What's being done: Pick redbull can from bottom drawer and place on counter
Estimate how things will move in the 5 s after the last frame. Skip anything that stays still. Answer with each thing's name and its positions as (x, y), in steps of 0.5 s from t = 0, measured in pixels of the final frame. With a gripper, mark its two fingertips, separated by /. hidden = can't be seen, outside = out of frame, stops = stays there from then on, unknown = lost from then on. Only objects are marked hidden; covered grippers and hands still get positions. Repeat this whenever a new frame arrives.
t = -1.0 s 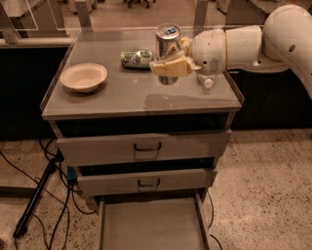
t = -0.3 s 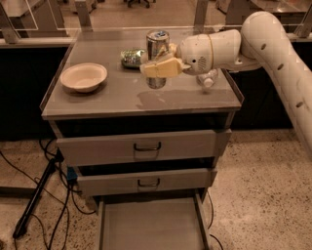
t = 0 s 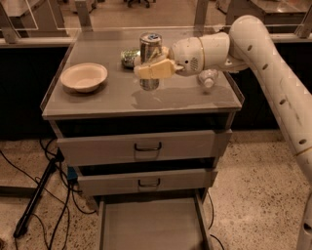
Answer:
silver Red Bull can: (150, 62) (148, 69) (145, 73) (142, 76) (144, 72) (146, 72) (145, 75) (143, 78) stops
robot gripper: (136, 71)/(143, 58) (132, 78)/(140, 65) (129, 80)/(136, 69) (125, 82)/(134, 71) (127, 77)/(136, 67) (129, 77)/(137, 67) (129, 79)/(137, 70) (128, 82)/(136, 73) stops

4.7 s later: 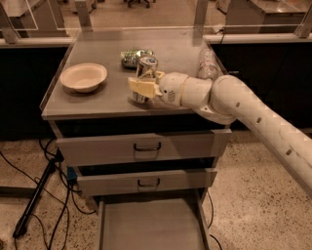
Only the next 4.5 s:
silver Red Bull can: (144, 80) (144, 80) (144, 78) (143, 79) (140, 81) (137, 82) (135, 83) stops
robot gripper: (129, 83)/(137, 74) (128, 83)/(137, 74) (128, 83)/(136, 73) (127, 84)/(135, 73) (125, 86)/(133, 75) (123, 88)/(130, 76) (120, 89)/(128, 78) (120, 89)/(128, 78) (120, 89)/(128, 78) (115, 97)/(126, 74)

